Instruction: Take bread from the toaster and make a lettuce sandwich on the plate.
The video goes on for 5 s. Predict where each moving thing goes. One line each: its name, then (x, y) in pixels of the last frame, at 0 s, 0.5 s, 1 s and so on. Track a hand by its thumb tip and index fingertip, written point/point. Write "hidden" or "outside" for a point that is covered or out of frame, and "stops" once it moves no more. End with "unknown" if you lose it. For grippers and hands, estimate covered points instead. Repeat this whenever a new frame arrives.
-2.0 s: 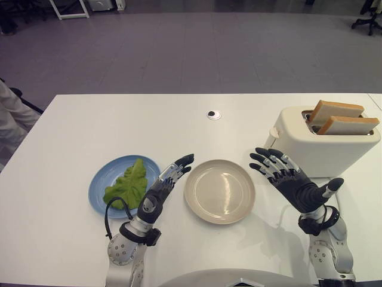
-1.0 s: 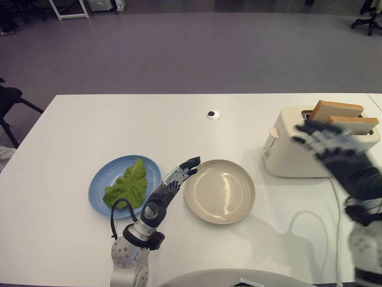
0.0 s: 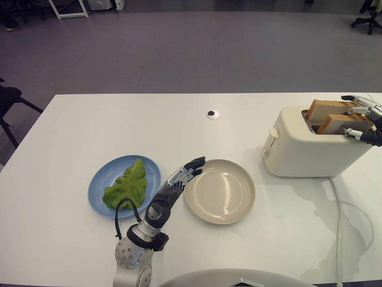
slice of bread: (338, 135) (351, 109) (309, 108) (234, 160) (219, 184) (220, 189) stops
green lettuce leaf: (127, 187) (127, 187) (127, 187) (127, 187) (127, 187) (127, 187) (128, 184) (131, 172) (186, 175) (223, 182) (221, 180)
left robot hand: (155, 210)/(205, 157) (153, 212)/(205, 157) (150, 212)/(202, 157) (147, 206)/(195, 151) (147, 206)/(194, 151) (145, 200)/(176, 152) (136, 185)/(124, 158) (132, 175)/(128, 154) (182, 176)/(186, 159) (220, 184)/(225, 164) (220, 191)/(220, 158)
right robot hand: (343, 129)/(346, 113) (368, 100)/(374, 86) (324, 100)/(322, 83) (235, 157)/(232, 144) (227, 195)/(213, 165) (251, 189)/(229, 144) (259, 191)/(232, 143) (262, 188)/(236, 141) (265, 181)/(240, 135) (265, 178)/(241, 132) (264, 181)/(238, 135)

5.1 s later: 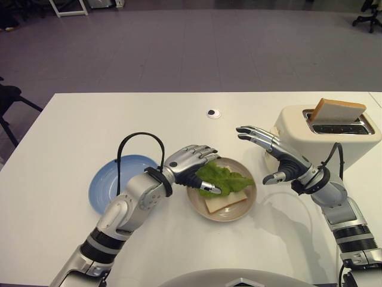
slice of bread: (220, 189) (220, 189) (220, 189) (220, 189) (220, 189) (220, 189) (219, 188) (219, 191) (218, 200) (218, 200) (217, 196)
slice of bread: (331, 120) (331, 120) (332, 119) (352, 65) (265, 120) (219, 160) (217, 171) (219, 175) (220, 185) (221, 184) (221, 181)
green lettuce leaf: (221, 180) (221, 180) (221, 180) (221, 180) (221, 180) (221, 181) (217, 181) (217, 184) (215, 193) (216, 192) (216, 189)
beige plate: (221, 189) (221, 189) (221, 189) (221, 189) (221, 189) (221, 189) (218, 188) (218, 190) (218, 198) (219, 198) (218, 194)
left robot hand: (220, 192)/(220, 157) (189, 184)/(201, 141) (183, 195)/(202, 150) (178, 193)/(197, 152) (165, 191)/(187, 148) (171, 191)/(193, 150) (176, 192)/(196, 152) (178, 193)/(197, 154) (182, 199)/(199, 157) (188, 220)/(202, 171) (204, 244)/(212, 222)
right robot hand: (263, 182)/(238, 136) (339, 111)/(339, 61) (332, 118)/(337, 99) (362, 62)/(378, 39) (266, 119)/(270, 99) (218, 160)/(217, 148) (226, 184)/(213, 168) (236, 216)/(209, 180) (253, 220)/(214, 187) (292, 211)/(239, 168) (257, 233)/(242, 215)

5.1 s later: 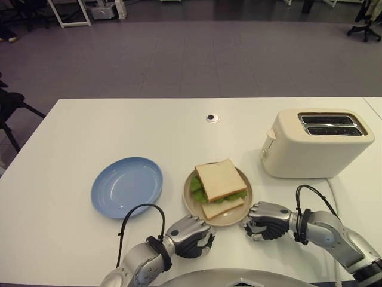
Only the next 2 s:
slice of bread: (217, 196) (210, 157) stops
slice of bread: (221, 180) (213, 143) stops
green lettuce leaf: (215, 188) (208, 149) stops
beige plate: (218, 194) (209, 155) stops
left robot hand: (208, 248)/(214, 233) (201, 194)/(205, 181) (167, 224)/(184, 161) (143, 203)/(179, 146) (144, 204)/(184, 148)
right robot hand: (249, 237)/(243, 224) (231, 196)/(227, 182) (294, 188)/(248, 141) (313, 181)/(252, 139) (331, 167)/(263, 135)

